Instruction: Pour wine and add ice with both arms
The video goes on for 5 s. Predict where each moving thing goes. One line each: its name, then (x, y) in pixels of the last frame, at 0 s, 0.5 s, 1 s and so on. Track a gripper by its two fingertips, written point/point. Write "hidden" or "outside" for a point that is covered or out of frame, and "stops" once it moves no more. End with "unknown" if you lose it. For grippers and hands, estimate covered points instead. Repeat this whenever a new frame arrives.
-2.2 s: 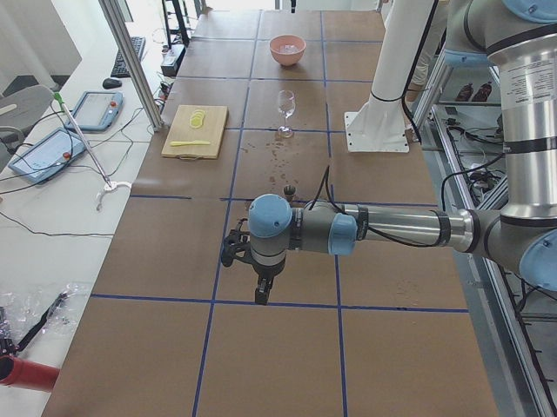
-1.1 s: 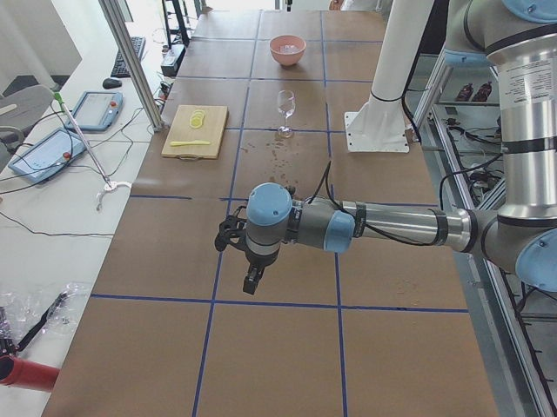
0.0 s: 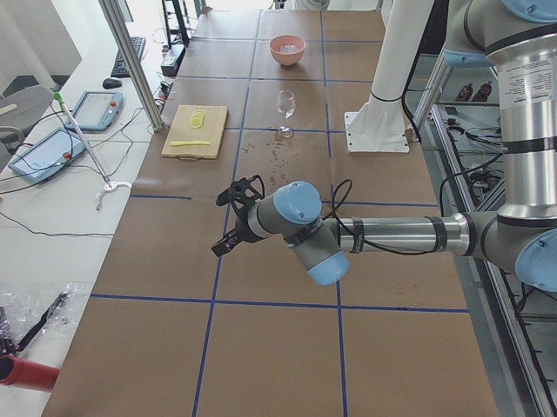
robot's left gripper: (216, 248)/(240, 229) (219, 219)/(242, 201) (227, 193)/(242, 174) (245, 192)/(257, 175) (268, 193)/(277, 176) (281, 200)/(289, 183) (285, 206)/(291, 189) (285, 207)/(290, 193) (284, 205)/(288, 195) stops

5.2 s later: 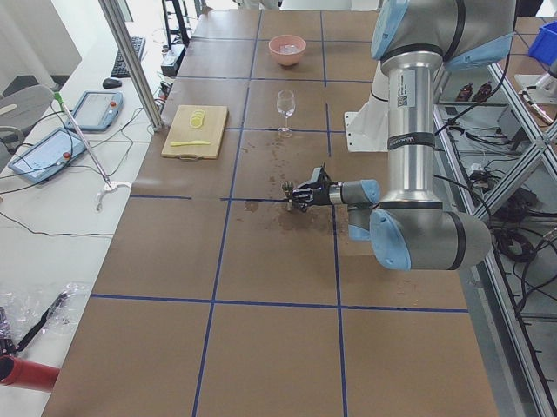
steel jigger: (288, 195) (289, 186) (287, 168) (285, 150) (284, 132) (283, 118) (283, 109) (282, 105) (280, 102) (278, 100) (276, 98)
robot's left gripper: (285, 200)/(286, 196) (285, 190)/(287, 186) (285, 161)/(287, 157) (283, 148)/(286, 146) (279, 133)/(282, 131) (280, 116)/(282, 115) (279, 112)/(281, 111) (279, 107)/(281, 107) (278, 105)/(280, 107) (274, 102)/(276, 105) (272, 98)/(274, 102)

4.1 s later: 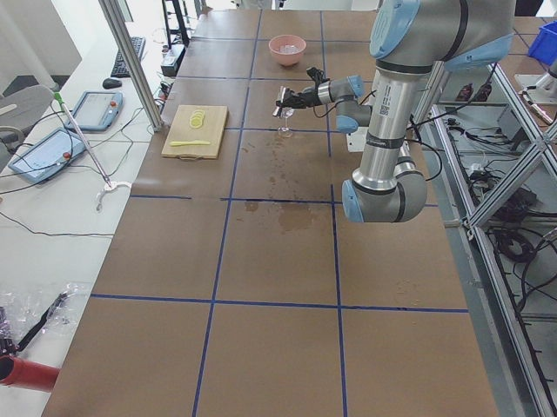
steel jigger: (280, 102) (278, 100) (275, 98) (274, 97) (273, 95) (274, 91) (274, 86) (275, 93) (276, 113) (280, 140) (284, 167)
robot's left gripper: (277, 105)/(279, 107) (273, 102)/(276, 104) (272, 98)/(273, 101) (271, 96)/(272, 100) (271, 95)/(272, 99) (271, 91)/(273, 96) (271, 83)/(273, 87) (271, 91)/(273, 93) (272, 115)/(274, 117) (274, 144)/(277, 146) (279, 169)/(282, 169)

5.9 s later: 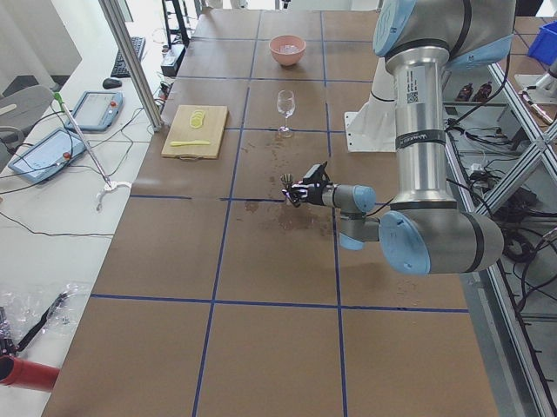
robot's left gripper: (284, 192)/(287, 189) (279, 196)/(282, 192) (278, 196)/(281, 192) (278, 197)/(280, 194) (278, 199)/(280, 195) (278, 199)/(280, 195) (278, 199)/(281, 195) (278, 199)/(281, 195) (278, 199)/(281, 195) (278, 201)/(282, 194) (277, 203)/(285, 191)

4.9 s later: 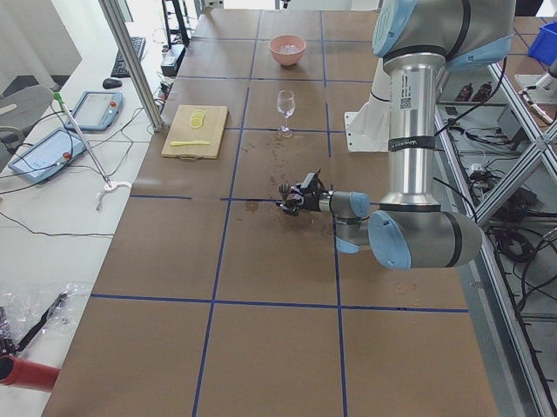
robot's left gripper: (277, 202)/(284, 192) (277, 201)/(287, 185) (276, 189)/(288, 172) (269, 179)/(282, 163) (229, 185)/(247, 174) (197, 213)/(218, 199) (192, 270)/(213, 248) (235, 299)/(244, 269) (265, 303)/(270, 271) (258, 296)/(265, 265) (256, 295)/(263, 264)
robot's right gripper: (286, 10)/(284, 3) (286, 10)/(284, 3) (286, 10)/(284, 3) (285, 10)/(283, 3) (285, 10)/(283, 3) (286, 10)/(284, 3) (286, 10)/(284, 3) (286, 10)/(284, 3) (286, 11)/(284, 4) (284, 26)/(281, 20) (287, 42)/(285, 36)

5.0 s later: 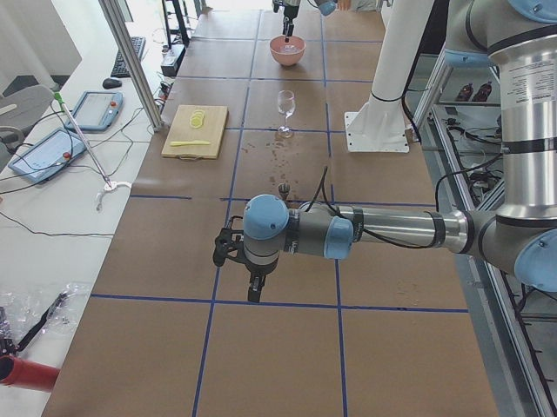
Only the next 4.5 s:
clear ice cube: (289, 49) (289, 49) (288, 47) (287, 45) (286, 44) (285, 52) (284, 62) (283, 72) (285, 83) (288, 94)
robot's right gripper: (287, 43)/(285, 36) (290, 50)/(288, 44) (291, 53)/(289, 48) (290, 53)/(289, 50) (287, 47)/(286, 44) (279, 41)/(278, 39) (276, 51)/(275, 49) (284, 72)/(283, 69) (287, 90)/(287, 86) (289, 96)/(289, 92)

